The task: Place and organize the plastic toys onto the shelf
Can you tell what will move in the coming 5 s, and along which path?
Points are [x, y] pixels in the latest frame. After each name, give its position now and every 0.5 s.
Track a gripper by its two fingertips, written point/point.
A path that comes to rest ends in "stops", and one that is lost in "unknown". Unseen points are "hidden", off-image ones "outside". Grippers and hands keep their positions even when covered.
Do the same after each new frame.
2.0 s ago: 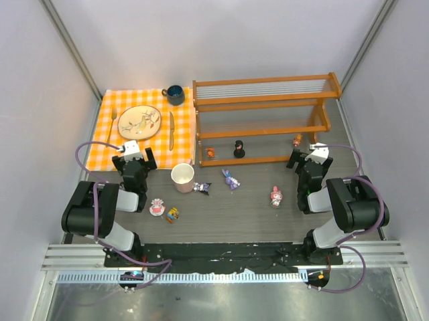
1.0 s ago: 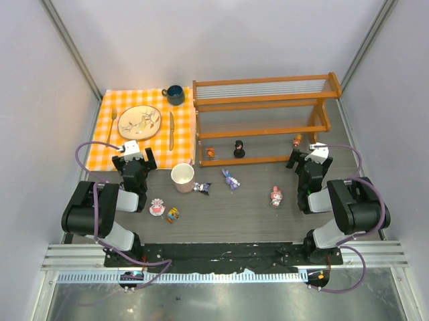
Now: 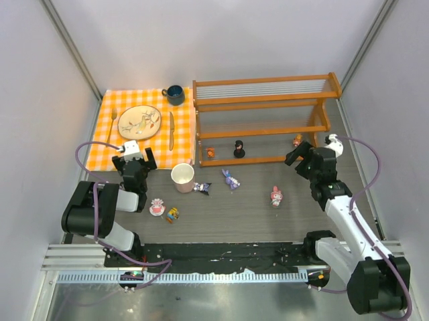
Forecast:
robot's left gripper: [125, 159]/[147, 153] [124, 158]/[146, 153] [114, 153]/[136, 141] [132, 152]/[153, 141] [157, 165]/[180, 161] [165, 163]/[187, 162] stops
robot's right gripper: [288, 156]/[307, 168] [278, 171]/[297, 183] [276, 176]/[295, 187] [274, 181]/[293, 191] [273, 182]/[291, 191] [269, 192]/[286, 198] [270, 191]/[284, 196] [270, 191]/[281, 195] stops

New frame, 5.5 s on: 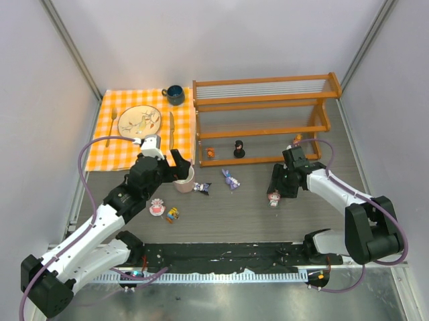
pink bunny figurine: [274, 197] [274, 197] [275, 197] [275, 197] [275, 196] [274, 191] [271, 174] [270, 165] [271, 162] [271, 159] [269, 157]
robot's right gripper: [268, 193]/[280, 196] [267, 192]/[281, 196] [268, 195]/[283, 199] [267, 194]/[282, 196] [269, 195]/[281, 196] [267, 185]/[279, 186] [264, 168]/[275, 168] [265, 164]/[275, 163] [266, 158]/[277, 158] [266, 156]/[277, 155] [263, 154]/[274, 152]

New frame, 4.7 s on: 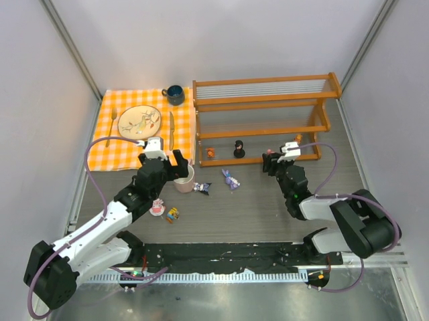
pink bunny figurine: [270, 158] [269, 156] [269, 154] [270, 151] stops
robot's right gripper: [264, 154]/[275, 153] [263, 151]/[274, 150] [264, 150]/[275, 149] [265, 147]/[276, 147] [265, 145]/[276, 144] [266, 143]/[277, 143] [266, 142]/[277, 142] [266, 142]/[277, 142] [266, 143]/[277, 143] [264, 147]/[277, 147] [262, 152]/[279, 152]

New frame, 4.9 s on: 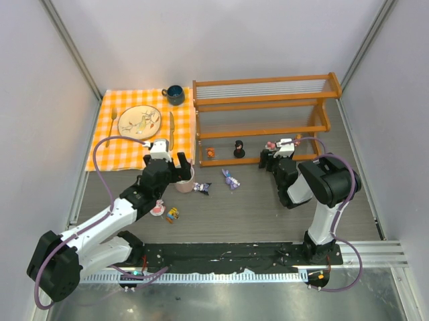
purple bunny figurine: [231, 180] [231, 180] [231, 180] [231, 180] [231, 180] [231, 180] [230, 180] [226, 178] [197, 169] [197, 172] [197, 173]
robot's left gripper: [167, 165]/[189, 164] [167, 165]/[189, 164] [165, 165]/[187, 164] [159, 164]/[181, 162] [156, 165]/[179, 161] [156, 165]/[179, 162] [156, 165]/[179, 162] [158, 165]/[180, 162] [166, 161]/[187, 158] [168, 168]/[187, 166] [167, 169]/[187, 167]
robot's right gripper: [262, 152]/[279, 152] [262, 154]/[280, 153] [265, 144]/[285, 143] [262, 143]/[283, 147] [237, 184]/[256, 182] [227, 179]/[247, 170] [229, 179]/[244, 172] [231, 184]/[239, 180] [233, 184]/[234, 184] [227, 187]/[237, 184] [214, 191]/[226, 185]

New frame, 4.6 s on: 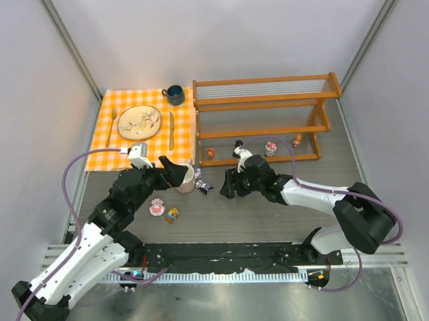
black and purple figurine: [204, 187] [202, 188] [201, 189] [200, 189] [208, 191] [221, 194] [230, 198] [235, 200] [237, 200] stops
robot's left gripper: [167, 169]/[187, 167] [168, 170]/[188, 167] [169, 170]/[189, 167] [168, 169]/[188, 167] [168, 169]/[188, 167] [183, 170]/[199, 171] [219, 187]/[232, 191] [230, 187]/[238, 190] [234, 188]/[242, 191] [236, 189]/[246, 193] [240, 189]/[247, 192]
robot's right gripper: [222, 192]/[234, 187] [210, 188]/[222, 182] [202, 188]/[213, 180] [196, 192]/[206, 184] [198, 193]/[205, 188] [217, 201]/[224, 195] [229, 200]/[235, 193] [231, 201]/[237, 194] [233, 200]/[240, 194] stops

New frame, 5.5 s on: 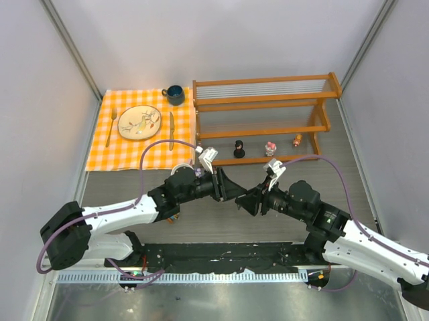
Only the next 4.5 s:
black and purple figurine: [239, 200] [237, 199] [231, 193] [233, 189] [235, 187] [238, 186] [244, 191] [245, 191] [247, 196] [247, 192]
robot's left gripper: [243, 190]/[246, 191] [235, 187]/[239, 188] [227, 183]/[231, 183] [229, 177]/[233, 177] [228, 176]/[236, 176] [219, 178]/[233, 179] [228, 187]/[241, 188] [236, 189]/[243, 190] [233, 189]/[248, 189] [240, 188]/[248, 184]
robot's right gripper: [236, 199]/[243, 192] [242, 195]/[255, 185] [236, 192]/[244, 187] [234, 187]/[238, 185] [234, 185]/[235, 185] [239, 187]/[242, 186] [243, 191]/[248, 189] [246, 193]/[250, 191] stops

